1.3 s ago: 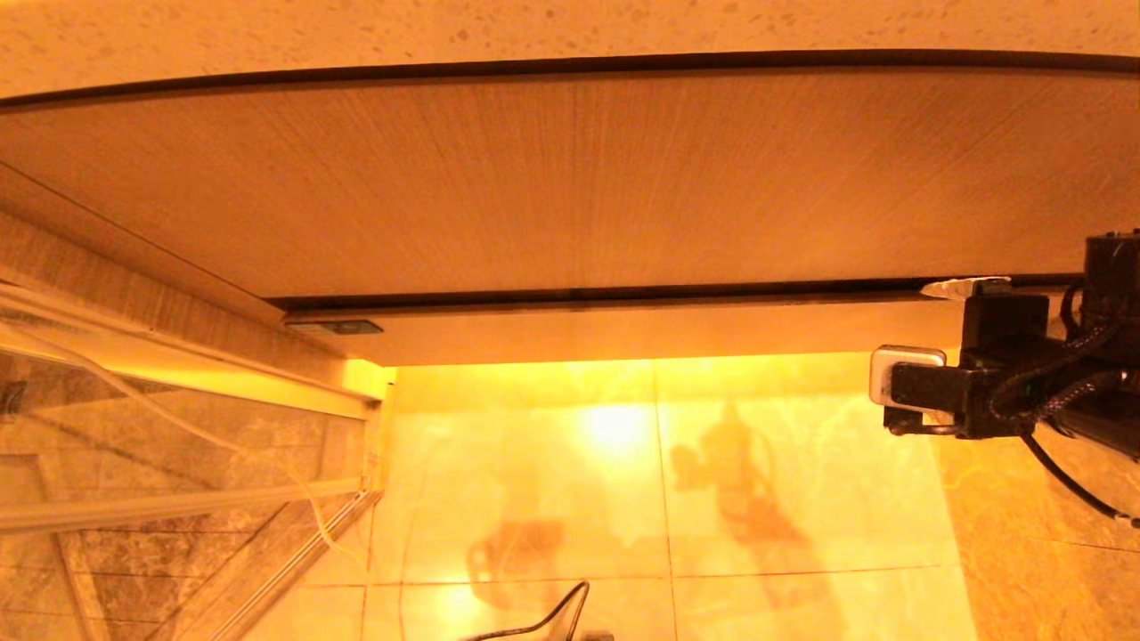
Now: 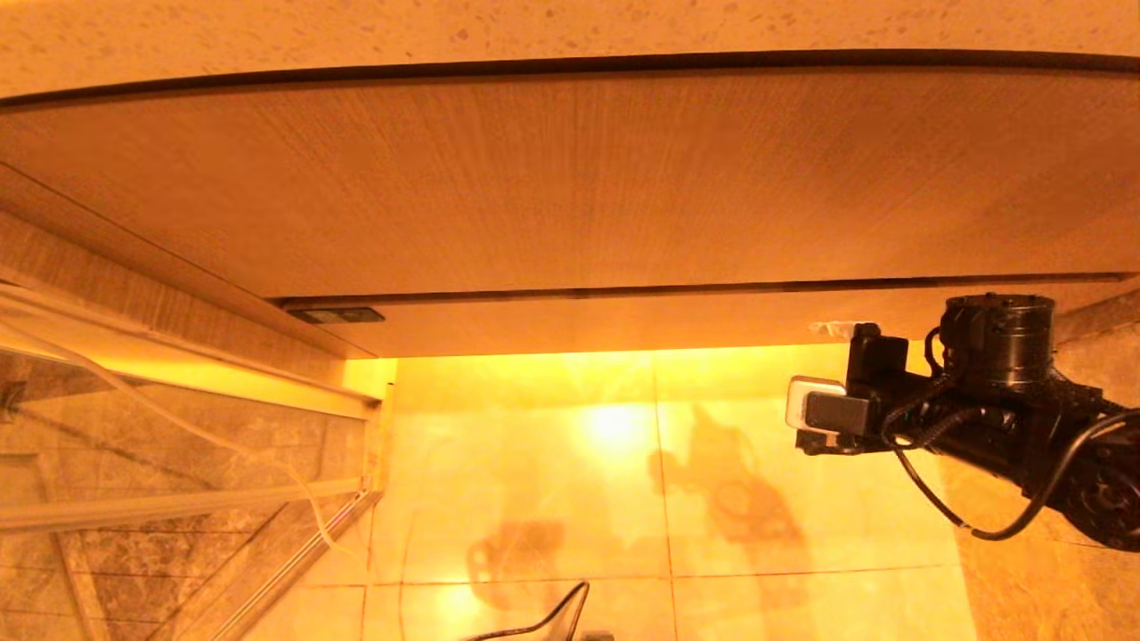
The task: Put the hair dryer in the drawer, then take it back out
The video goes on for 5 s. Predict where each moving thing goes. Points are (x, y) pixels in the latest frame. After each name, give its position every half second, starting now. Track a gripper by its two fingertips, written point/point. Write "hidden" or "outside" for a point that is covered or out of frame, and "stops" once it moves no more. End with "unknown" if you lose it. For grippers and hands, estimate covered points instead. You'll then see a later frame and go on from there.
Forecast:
wooden drawer: (688, 187) (688, 187) (688, 187) (688, 187) (688, 187) (688, 187) (688, 187) (688, 189) (688, 191) (688, 198) (689, 232)
robot's right gripper: (798, 416)/(804, 325) (761, 384)/(774, 298) (759, 367)/(775, 283) (759, 365)/(775, 282) (754, 367)/(768, 286) (749, 364)/(764, 285) (752, 372)/(765, 294) (754, 388)/(761, 310) (757, 398)/(763, 319) (765, 407)/(767, 328) (772, 418)/(771, 338)

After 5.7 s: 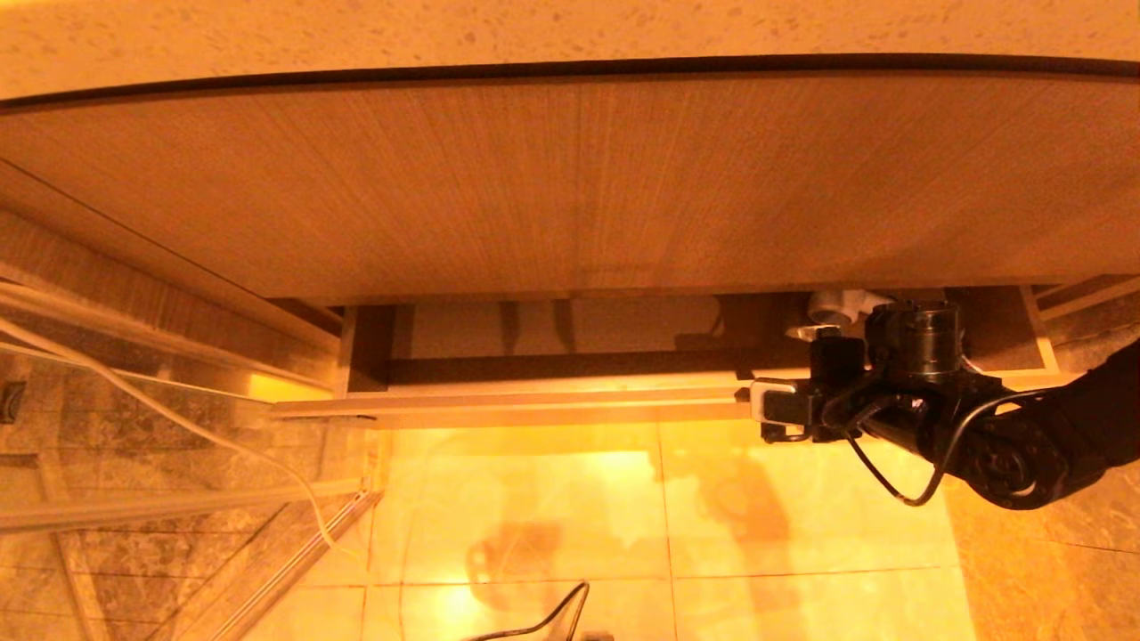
wooden drawer: (691, 271) (691, 254) (692, 265) (692, 279) (693, 294) (696, 324) (698, 357) (702, 394) (705, 433) (705, 450) (705, 452)
white hair dryer: (862, 306) (857, 293) (861, 302) (865, 313) (870, 324) (878, 344) (885, 371) (893, 405) (901, 442) (903, 458) (903, 459)
robot's right gripper: (792, 412)/(790, 333) (805, 433)/(795, 351) (819, 443)/(805, 358) (856, 460)/(836, 367) (926, 488)/(907, 381) (940, 451)/(947, 341) (995, 421)/(1020, 307) (1077, 409)/(1116, 305) outside outside (1053, 407)/(1055, 404)

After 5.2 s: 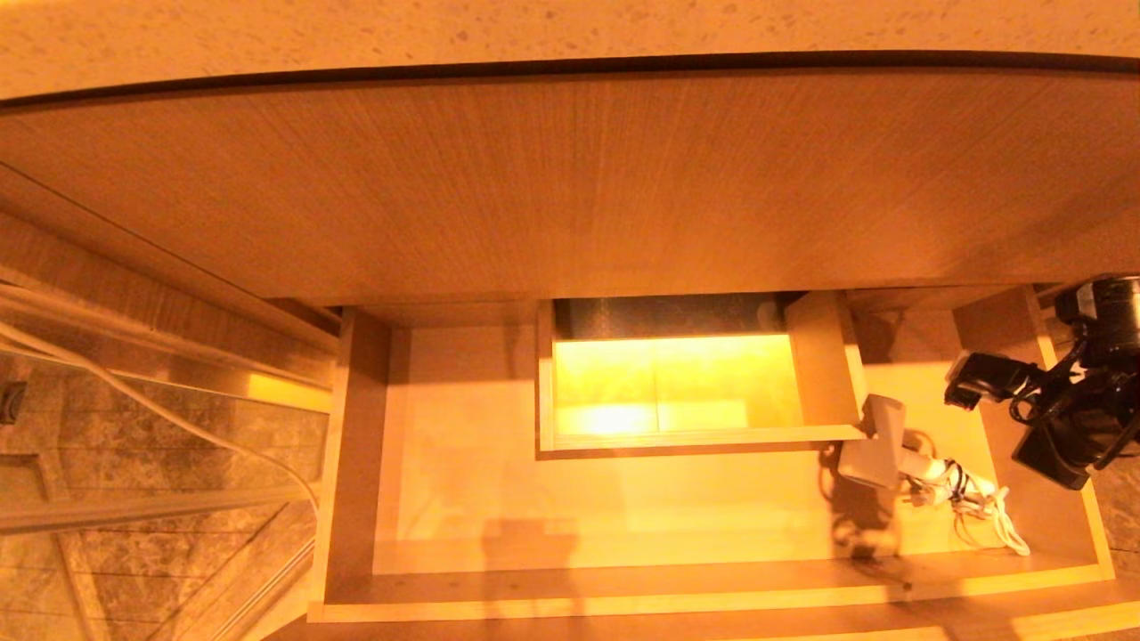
robot's right gripper: (1029, 429)/(1030, 427) (1015, 477)/(1016, 475) (984, 468)/(985, 466) (985, 473)/(986, 471) (970, 498)/(996, 461) (969, 520)/(1004, 468) (969, 540)/(1007, 482) (952, 543)/(989, 485) (935, 540)/(971, 483) (931, 541)/(967, 486) (932, 535)/(963, 488)

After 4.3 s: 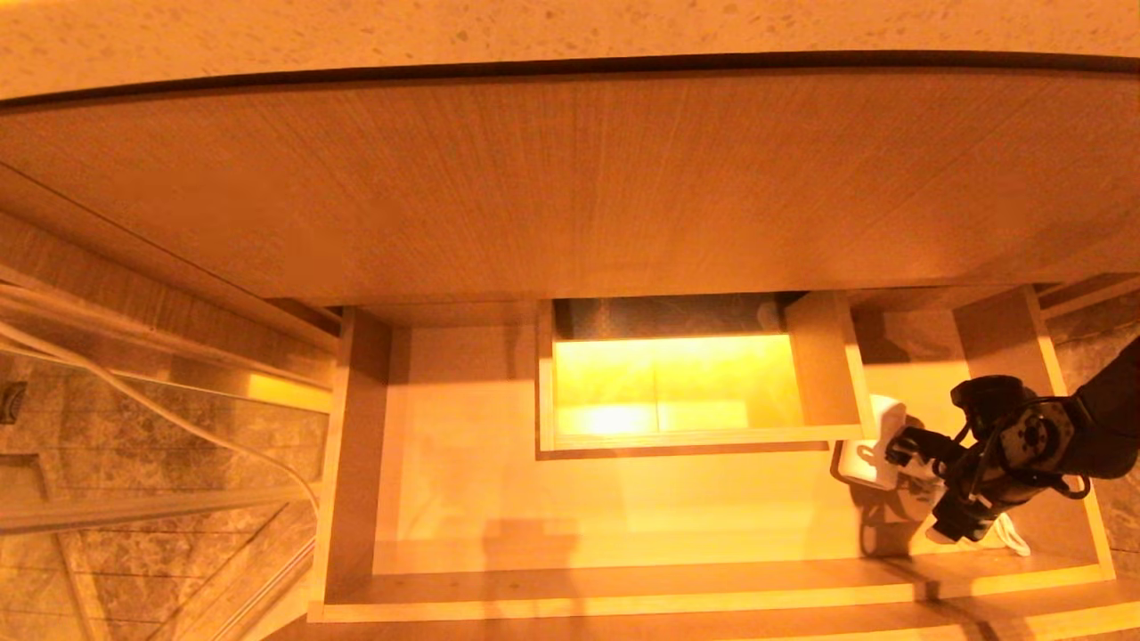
robot's right gripper: (932, 541)/(968, 485) (930, 542)/(966, 486) (939, 519)/(955, 495) (954, 491)/(955, 490) (963, 474)/(964, 472) (971, 456)/(972, 455) (973, 472)/(974, 470) (973, 480)/(974, 479) (967, 501)/(985, 464) (957, 536)/(986, 484) (933, 549)/(964, 494)

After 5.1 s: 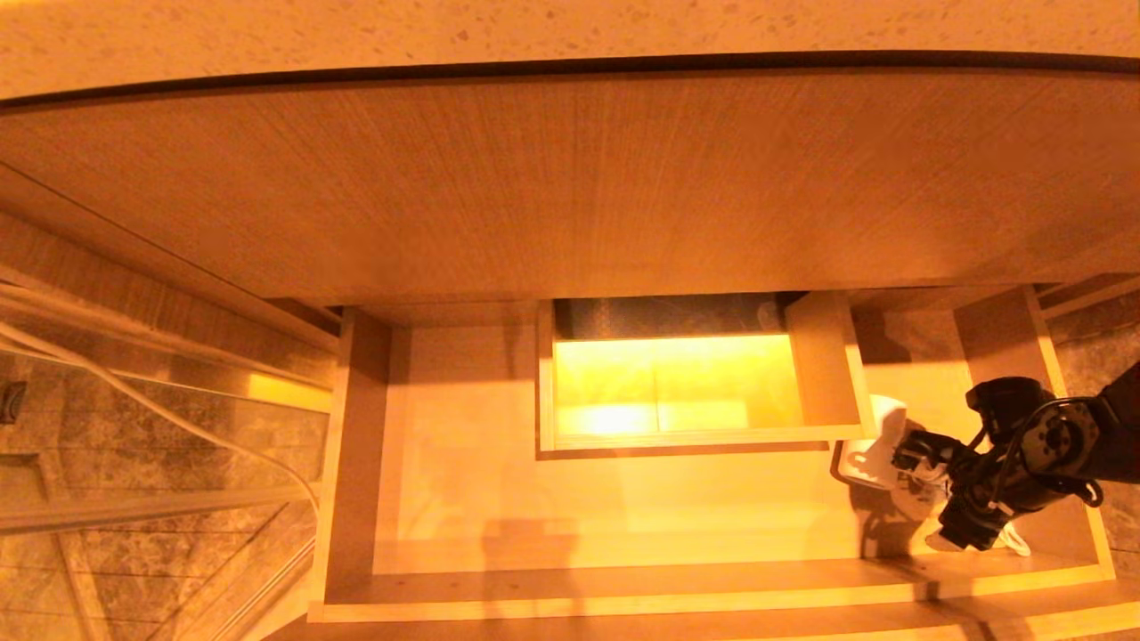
robot's right gripper: (931, 549)/(962, 494) (922, 544)/(956, 492) (924, 546)/(957, 497) (937, 512)/(941, 507) (945, 484)/(946, 482) (969, 455)/(970, 453) (998, 475)/(1008, 454) (993, 496)/(1015, 448) (981, 522)/(1007, 467) (966, 517)/(997, 462) (958, 524)/(990, 469)

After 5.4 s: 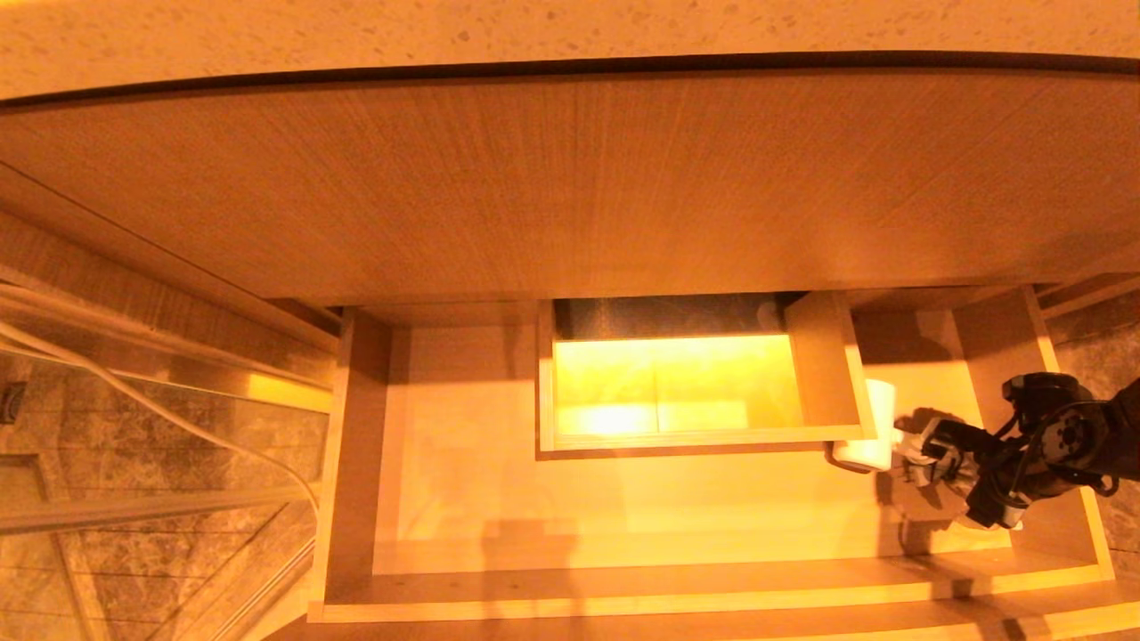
robot's right gripper: (955, 529)/(987, 473) (950, 531)/(980, 475) (951, 529)/(981, 473) (950, 526)/(980, 469) (952, 523)/(983, 466) (955, 526)/(986, 469) (964, 512)/(979, 484) (972, 488)/(973, 487) (986, 453)/(987, 451) (995, 464)/(996, 462) (983, 471)/(984, 469)

